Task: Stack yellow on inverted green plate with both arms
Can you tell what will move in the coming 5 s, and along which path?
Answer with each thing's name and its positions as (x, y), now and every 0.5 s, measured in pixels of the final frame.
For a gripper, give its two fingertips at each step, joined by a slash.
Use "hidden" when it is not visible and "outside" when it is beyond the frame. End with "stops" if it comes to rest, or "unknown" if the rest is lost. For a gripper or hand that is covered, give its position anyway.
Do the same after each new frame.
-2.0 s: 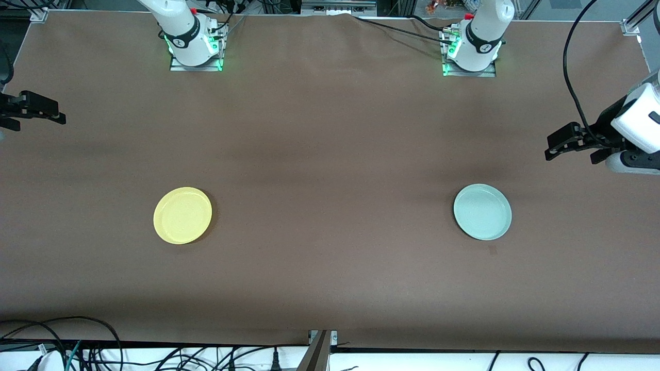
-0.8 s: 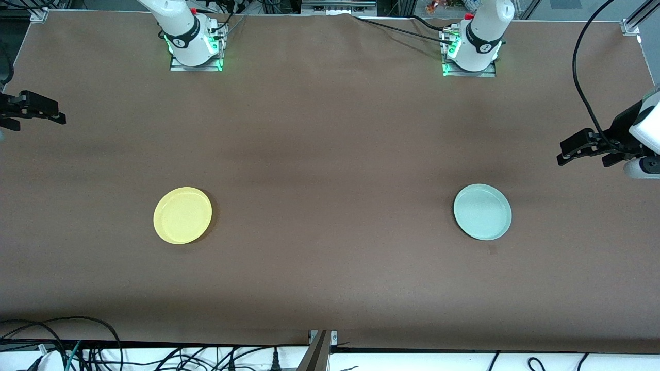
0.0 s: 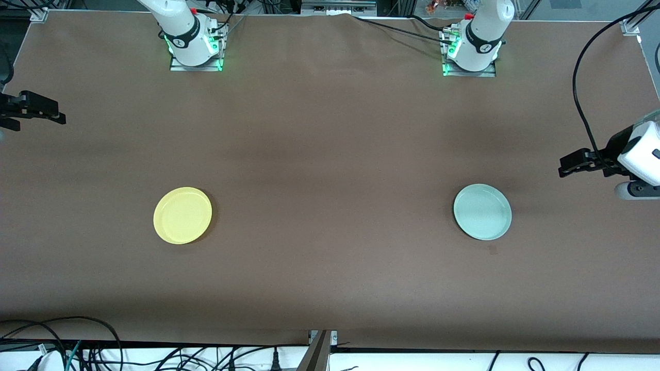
robot's left gripper: (561, 172)/(602, 171) (556, 159)/(595, 158) (525, 186)/(558, 185) (506, 205)/(534, 203) (507, 209)/(534, 206) (507, 208)/(522, 207) (505, 209)/(518, 208) (506, 209)/(516, 208) (505, 209)/(513, 208) stops

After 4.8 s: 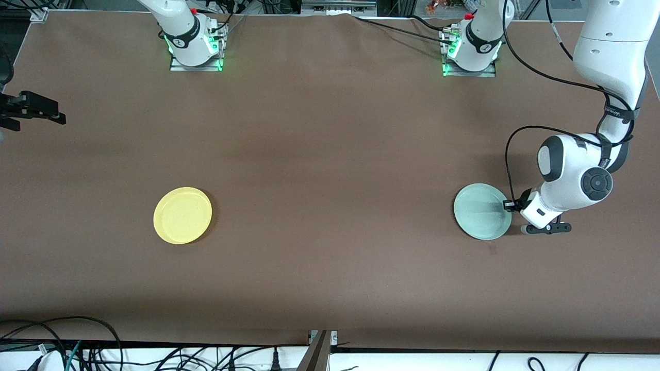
green plate: (483, 211) (482, 218) (478, 224) (452, 226) (404, 222) (381, 223) (370, 222) (360, 215) (349, 207) stops
robot's left gripper: (509, 209)/(510, 209) (508, 216)/(509, 216) (512, 225)/(513, 225) (481, 224)/(482, 224) (422, 215)/(423, 215) (394, 216)/(394, 216) (375, 211)/(376, 211) (357, 199)/(360, 197) (321, 167)/(338, 157) (311, 182)/(335, 176) (338, 223)/(367, 213)
robot's right gripper: (21, 126)/(63, 120) (21, 126)/(63, 120) (20, 126)/(62, 120) (20, 127)/(62, 121) (27, 139)/(68, 133) (35, 155)/(74, 151) (63, 186)/(97, 183) (114, 216)/(141, 216) (138, 215)/(161, 217) (146, 209)/(169, 211) (158, 208)/(165, 208)

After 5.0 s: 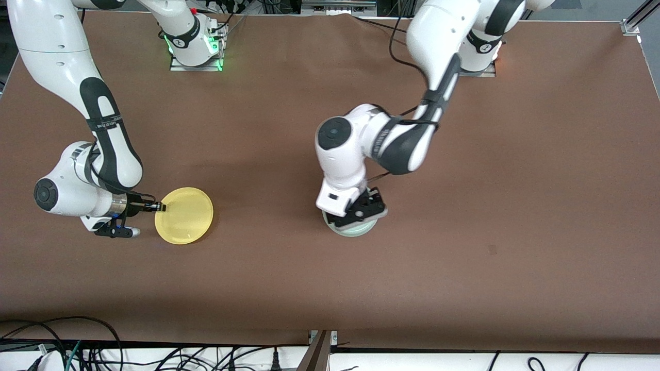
yellow plate: (184, 215) (188, 214) (216, 222) (268, 212) (320, 201) (350, 197) (351, 201) stops
robot's left gripper: (342, 223)/(371, 213) (401, 225)/(434, 210) (487, 207)/(524, 198) (550, 137)/(594, 137) (565, 139)/(607, 142) (563, 137)/(604, 140) (570, 142)/(613, 146) (574, 148)/(619, 152) (576, 157)/(622, 161) (565, 159)/(610, 164) (570, 161)/(614, 166)
robot's right gripper: (159, 208)/(164, 208) (160, 211)/(160, 211) (185, 219)/(186, 219) (279, 212)/(279, 212) (319, 190)/(320, 190) (324, 188)/(324, 188) (326, 192)/(326, 192) (322, 196)/(331, 198) (268, 212)/(295, 219) (185, 209)/(213, 213) (89, 185)/(125, 184)

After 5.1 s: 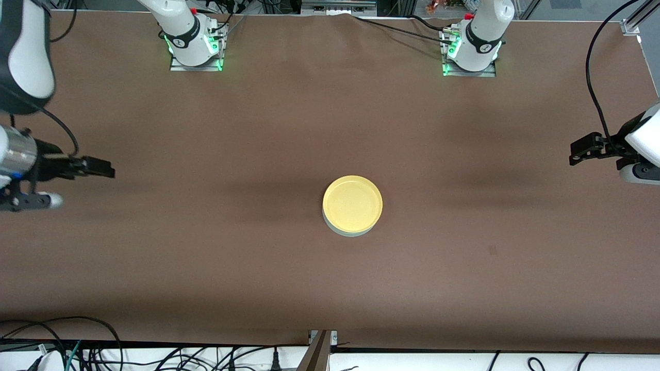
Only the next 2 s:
robot's right gripper: (75, 176)/(112, 174) (49, 134)/(90, 133) (34, 124)/(76, 123) stops

